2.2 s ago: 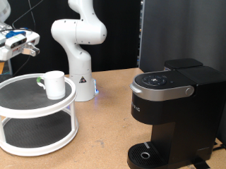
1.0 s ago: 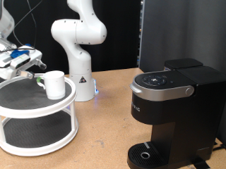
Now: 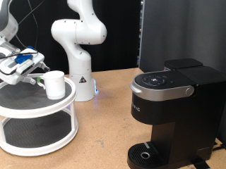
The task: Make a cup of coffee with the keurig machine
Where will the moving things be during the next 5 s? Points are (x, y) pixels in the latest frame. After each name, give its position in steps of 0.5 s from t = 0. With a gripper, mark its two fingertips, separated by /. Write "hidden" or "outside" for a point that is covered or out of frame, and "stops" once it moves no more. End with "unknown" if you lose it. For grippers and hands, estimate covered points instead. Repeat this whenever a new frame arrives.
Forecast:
white mug with green-taped handle: (54, 85) (53, 84) (53, 83) (53, 82) (52, 68) (58, 65) (71, 71) (84, 78) (94, 84) (98, 89) (102, 94)
robot gripper: (34, 83)/(48, 70) (36, 80)/(47, 70) (38, 76)/(45, 70) (39, 73)/(43, 70) (38, 59)/(41, 56) (43, 57)/(46, 53) (55, 62)/(59, 58) (69, 69)/(72, 65) (79, 74)/(82, 70) (83, 79)/(87, 75) (88, 84)/(91, 80)

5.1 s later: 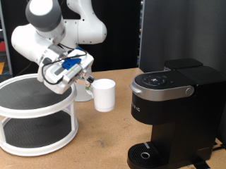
white mug with green-taped handle: (103, 95) (109, 107) (112, 116) (115, 122) (118, 126) (122, 129) (130, 132) (136, 135) (139, 138) (141, 140) (141, 141)
robot gripper: (89, 85)/(92, 81) (95, 97)/(98, 93) (99, 106)/(103, 102) (102, 112)/(105, 107) (104, 116)/(108, 111) (108, 119)/(112, 114) (116, 121)/(120, 116) (122, 124)/(126, 119) (126, 127)/(129, 122) (128, 129)/(132, 125) (129, 131)/(134, 123)

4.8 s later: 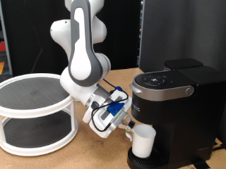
robot gripper: (129, 130)/(133, 125) (123, 131)/(131, 118) (113, 124)/(123, 107) (103, 109)/(114, 92) (99, 99)/(111, 82) (100, 91)/(114, 75) (105, 90)/(118, 74) (110, 78)/(121, 61) (116, 66)/(124, 51) (124, 60)/(126, 50) (129, 57)/(129, 52)

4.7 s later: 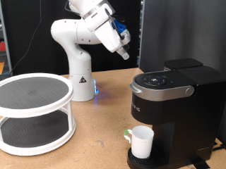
robot gripper: (127, 58)/(127, 49) (134, 55)/(132, 52) (151, 50)/(141, 44) (158, 50)/(145, 44) (171, 47)/(155, 39) (171, 48)/(156, 40) (171, 51)/(155, 42) (164, 61)/(153, 54) (160, 70)/(154, 66) (159, 74)/(155, 72) (158, 77)/(154, 76)

